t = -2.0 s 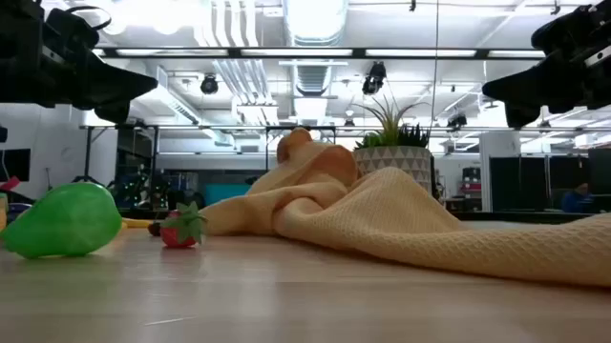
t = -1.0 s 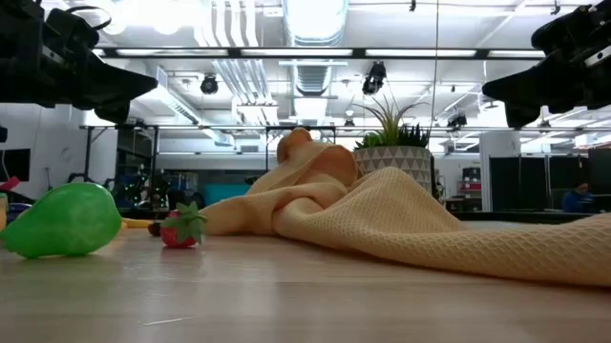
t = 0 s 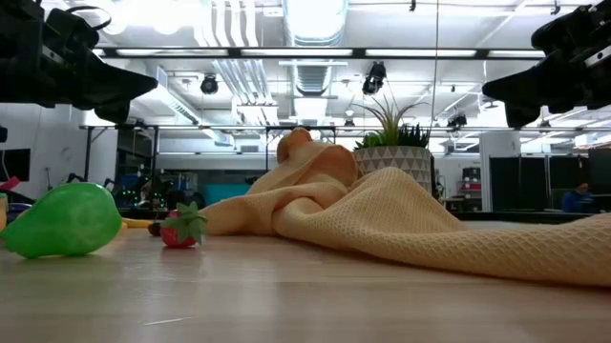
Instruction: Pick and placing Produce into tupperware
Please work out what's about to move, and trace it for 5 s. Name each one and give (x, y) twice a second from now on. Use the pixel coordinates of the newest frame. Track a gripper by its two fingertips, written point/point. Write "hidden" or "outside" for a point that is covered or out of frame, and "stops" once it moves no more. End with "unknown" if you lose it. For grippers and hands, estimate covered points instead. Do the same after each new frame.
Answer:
robot's left gripper: (153, 91)/(153, 91) (153, 91)/(153, 91) (153, 91)/(153, 91) (153, 91)/(153, 91) (153, 91)/(153, 91) (154, 82)/(154, 82) (158, 62)/(152, 54) (155, 5)/outside (174, 3)/outside outside outside
robot's right gripper: (483, 91)/(483, 91) (483, 90)/(483, 90) (483, 91)/(483, 91) (483, 91)/(483, 91) (483, 91)/(483, 91) (482, 72)/(482, 72) (498, 9)/(479, 31) outside (384, 13)/(385, 50) (373, 95)/(392, 117) (371, 175)/(391, 179)

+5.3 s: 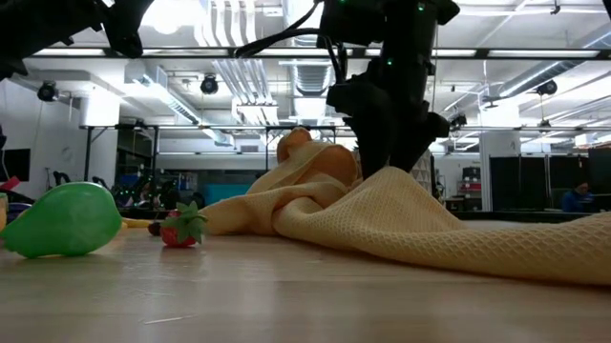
orange waffle cloth: (396, 219) (396, 219) (391, 212) (371, 160) (331, 127) (352, 95) (396, 79) (441, 69) (487, 59) (502, 126) (514, 185)
small pink cube: hidden hidden hidden (216, 223) hidden (297, 224) stops
robot's right gripper: (372, 186)/(392, 188) (378, 186)/(390, 187) (375, 166)/(375, 166) (355, 37)/(355, 37) outside outside outside outside outside outside outside

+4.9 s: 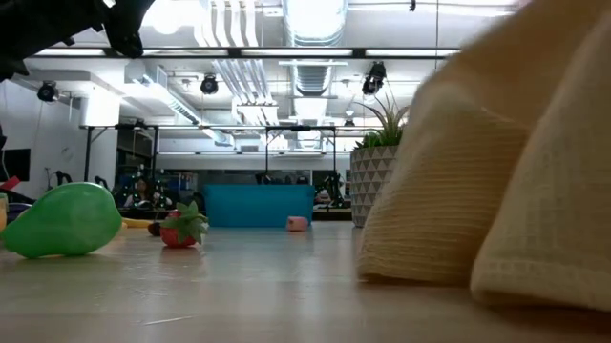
orange waffle cloth: (514, 179) (516, 205) (519, 207) (523, 202) (517, 213) (520, 210) (522, 208) (519, 213) stops
robot's left gripper: outside outside outside outside outside outside outside outside outside (170, 4)/outside (170, 4)/outside

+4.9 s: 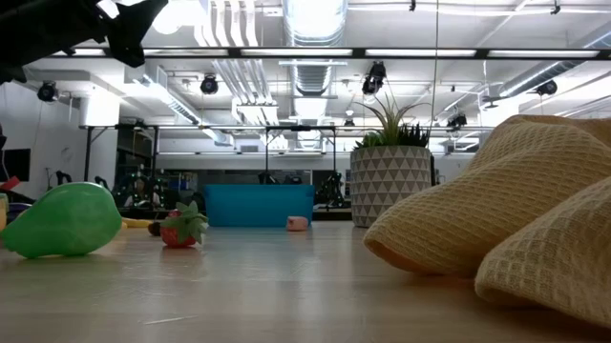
robot's left gripper: (170, 5)/outside (170, 4)/outside (174, 11)/outside (185, 51)/(181, 42) (183, 41)/(179, 32) stops
robot's right gripper: outside outside/(340, 8) (333, 44)/(334, 56) (315, 87)/(317, 93) (291, 153)/(293, 152) (289, 171)/(290, 168) (300, 204)/(300, 196) (296, 214)/(297, 206) (296, 231)/(296, 222) stops

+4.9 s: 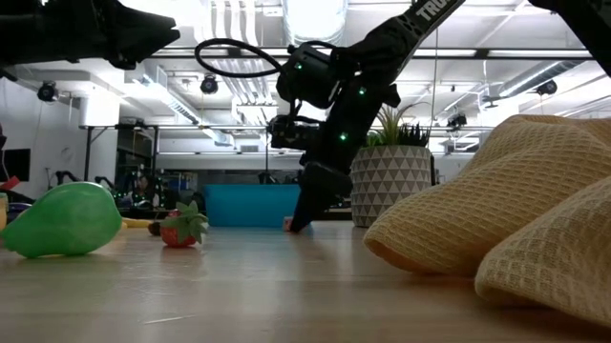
small pink cube: (294, 224) (291, 221) (256, 180) (226, 140) (246, 93) (273, 102) (290, 138) (292, 168) (294, 179) hidden (250, 222)
robot's right gripper: (296, 229)/(297, 224) (293, 223)/(292, 221) (257, 183)/(259, 183) (227, 139)/(229, 141) (233, 61)/(234, 62) (272, 100)/(274, 100) (290, 133)/(291, 133) (291, 172)/(292, 172) (293, 179)/(294, 179) (293, 181)/(297, 180) (266, 153)/(269, 154)

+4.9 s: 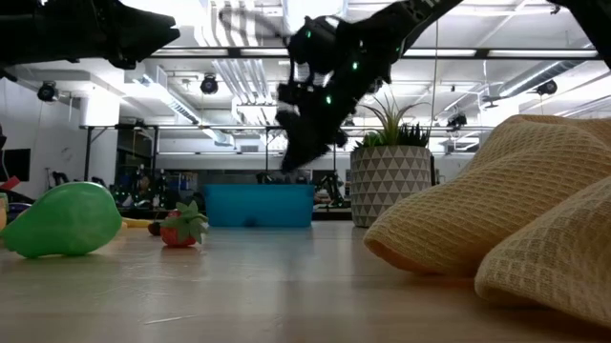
robot's left gripper: (181, 38)/(178, 29) (181, 38)/(178, 29) (181, 39)/(178, 30) (181, 37)/(178, 28) (181, 38)/(178, 29) (181, 36)/(178, 27) (180, 34)/(176, 23) (183, 27)/(171, 10) (211, 65)/(201, 56) (201, 118)/(198, 118) (155, 150)/(158, 153)
robot's right gripper: (284, 173)/(289, 172) (237, 30)/(237, 36) outside outside outside/(479, 2) (465, 48)/(462, 51) (452, 59)/(450, 62) (452, 58)/(450, 61) (452, 59)/(450, 62) (452, 64)/(450, 68) (452, 64)/(450, 68)

